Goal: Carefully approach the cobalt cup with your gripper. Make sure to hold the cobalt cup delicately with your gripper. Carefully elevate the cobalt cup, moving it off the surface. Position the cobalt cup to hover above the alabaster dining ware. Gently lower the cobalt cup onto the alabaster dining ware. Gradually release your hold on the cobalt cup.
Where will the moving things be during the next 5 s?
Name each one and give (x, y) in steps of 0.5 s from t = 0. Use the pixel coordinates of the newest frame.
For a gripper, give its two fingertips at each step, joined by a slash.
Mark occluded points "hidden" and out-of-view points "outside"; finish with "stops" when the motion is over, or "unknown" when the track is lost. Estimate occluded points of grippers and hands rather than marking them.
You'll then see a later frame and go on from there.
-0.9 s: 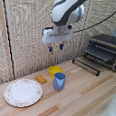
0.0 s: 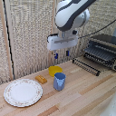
blue cup: (59, 81) (59, 81) (59, 81) (59, 81) (59, 81) (59, 77) (59, 72) (53, 71) (46, 69) (35, 72) (25, 76)
gripper: (68, 55)/(58, 57) (69, 62)/(59, 64) (70, 68)/(61, 71) (72, 73)/(63, 76) (71, 78)/(65, 80) (68, 79)/(67, 79) (66, 71)/(65, 71) (63, 62)/(63, 62) (54, 65)/(53, 65) (41, 70)/(40, 70) (31, 75)/(31, 75)

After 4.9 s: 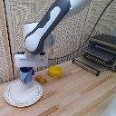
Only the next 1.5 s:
blue cup: (26, 75) (23, 82) (24, 86) (25, 87)
gripper: (33, 73)/(32, 74) (29, 80)/(29, 81) (30, 84)/(29, 84) (31, 85)/(30, 85)

